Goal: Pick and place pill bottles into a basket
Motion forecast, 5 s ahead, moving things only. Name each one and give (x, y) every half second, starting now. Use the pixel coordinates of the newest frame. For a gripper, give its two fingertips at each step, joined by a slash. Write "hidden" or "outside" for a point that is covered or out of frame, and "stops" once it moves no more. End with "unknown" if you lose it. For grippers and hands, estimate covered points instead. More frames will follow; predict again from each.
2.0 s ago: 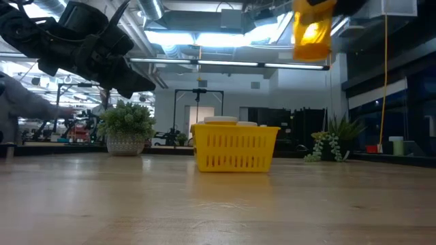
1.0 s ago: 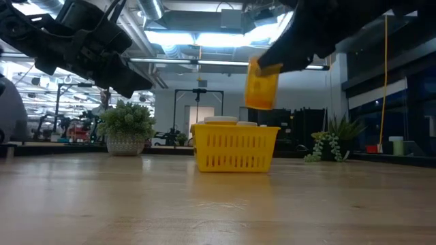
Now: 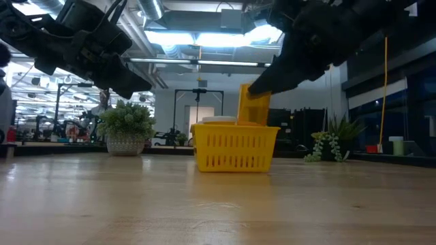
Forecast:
amber pill bottle with white cap: (253, 108) (252, 117) (253, 123) (251, 129) (251, 135) (251, 141) (251, 144) stops
robot's left gripper: (150, 87)/(150, 87) (150, 87)/(150, 87) (150, 87)/(150, 87) (150, 87)/(150, 87) (149, 89)/(149, 89) (149, 89)/(149, 89) (149, 88)/(149, 88) (151, 76)/(151, 76) (145, 58)/(145, 58) (132, 49)/(132, 49) (116, 49)/(116, 49)
robot's right gripper: (250, 97)/(248, 101) (249, 108)/(247, 110) (249, 114)/(248, 115) (246, 120)/(245, 120) (244, 121)/(243, 121) (243, 111)/(241, 112) (253, 49)/(250, 59) (282, 53)/(282, 53) (292, 65)/(292, 65) (291, 63)/(291, 63) (293, 53)/(293, 54)

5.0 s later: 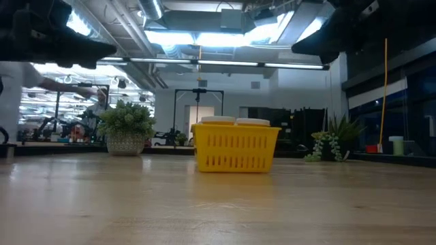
robot's right gripper: (293, 53)/(293, 54) (312, 55)/(312, 55) (346, 54)/(346, 54) (352, 59)/(352, 59) stops

